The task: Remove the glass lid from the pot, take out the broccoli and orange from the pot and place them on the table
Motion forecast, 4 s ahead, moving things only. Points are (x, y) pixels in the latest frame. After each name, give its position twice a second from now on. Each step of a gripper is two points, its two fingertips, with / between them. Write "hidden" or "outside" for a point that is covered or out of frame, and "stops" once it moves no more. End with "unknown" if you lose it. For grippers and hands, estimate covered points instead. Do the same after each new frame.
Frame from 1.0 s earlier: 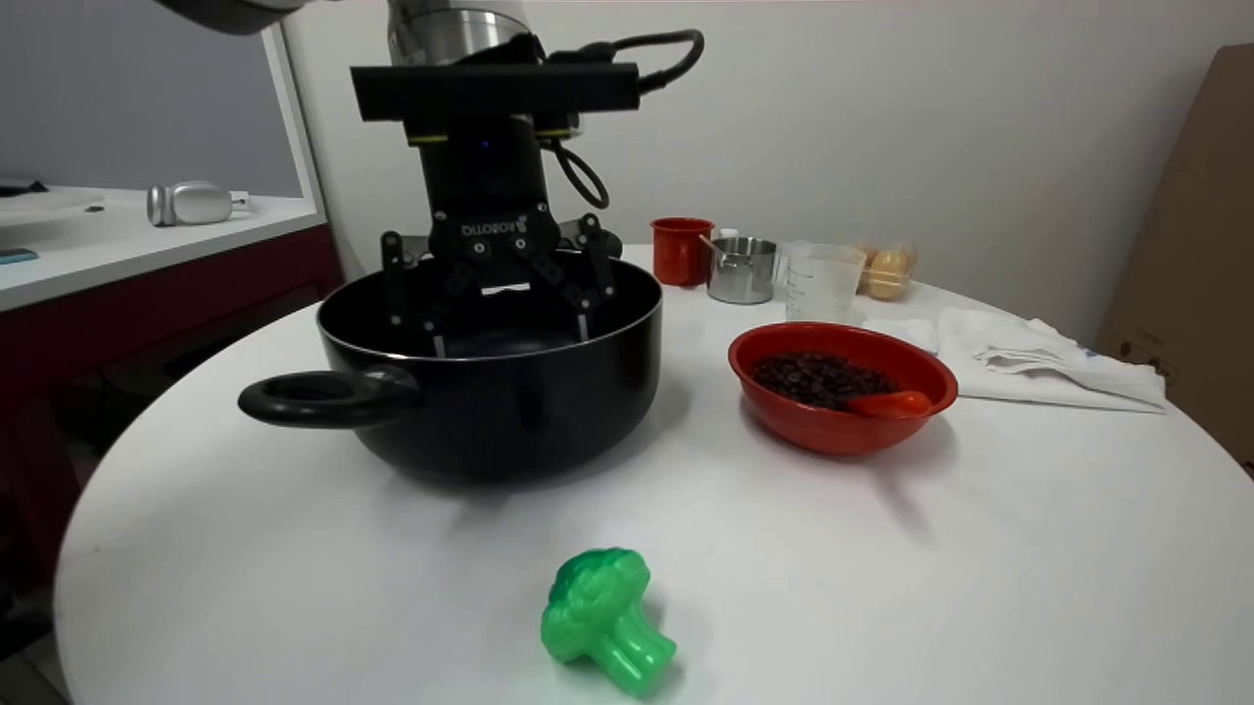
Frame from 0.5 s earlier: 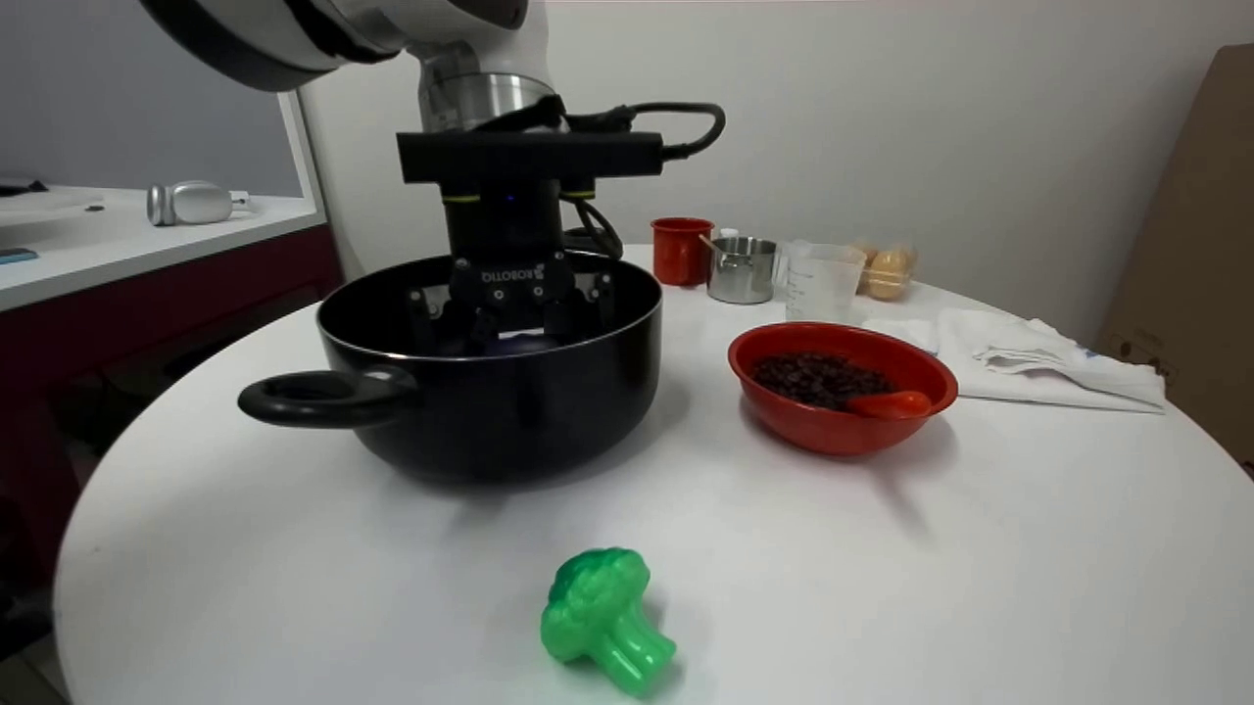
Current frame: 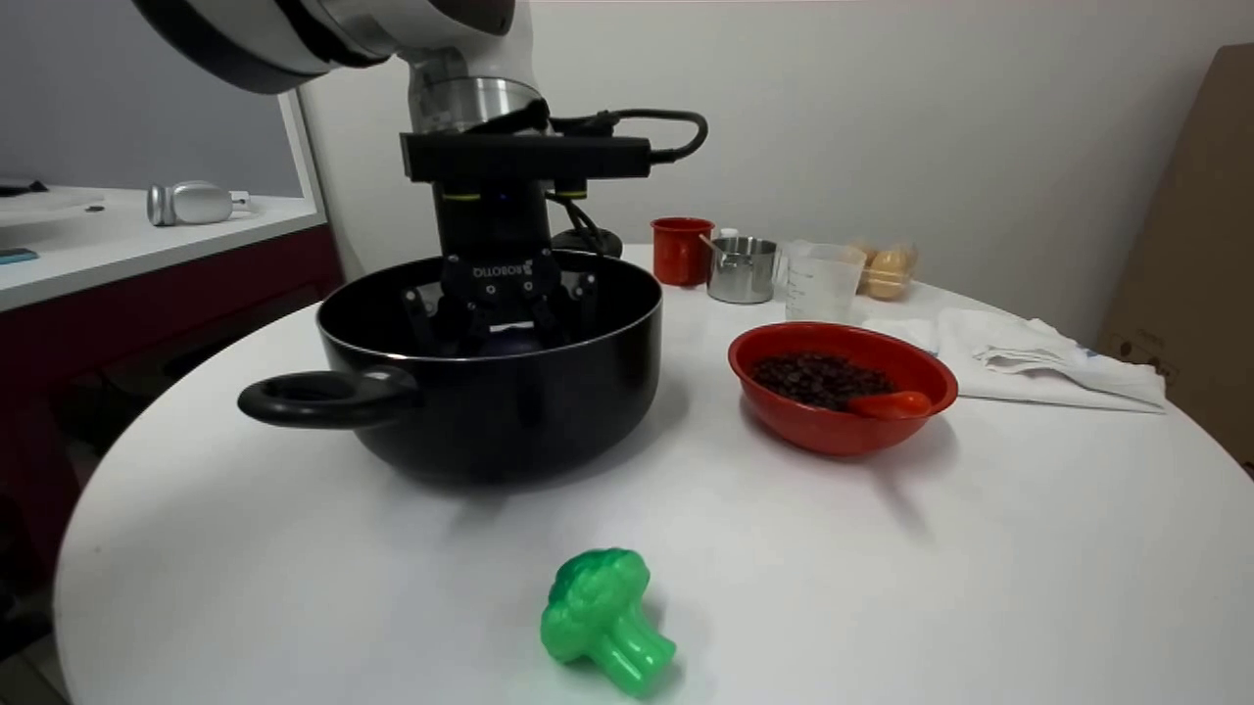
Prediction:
red toy tomato: hidden hidden hidden (676, 325) (699, 443) (705, 471) stops
gripper: (561, 413)/(486, 430) (590, 314)/(516, 330) (654, 232)/(568, 249) (750, 354)/(647, 372) (752, 450)/(661, 467) (777, 485)/(667, 503) (783, 414)/(658, 437) (744, 251)/(624, 274) (664, 161)/(547, 169)

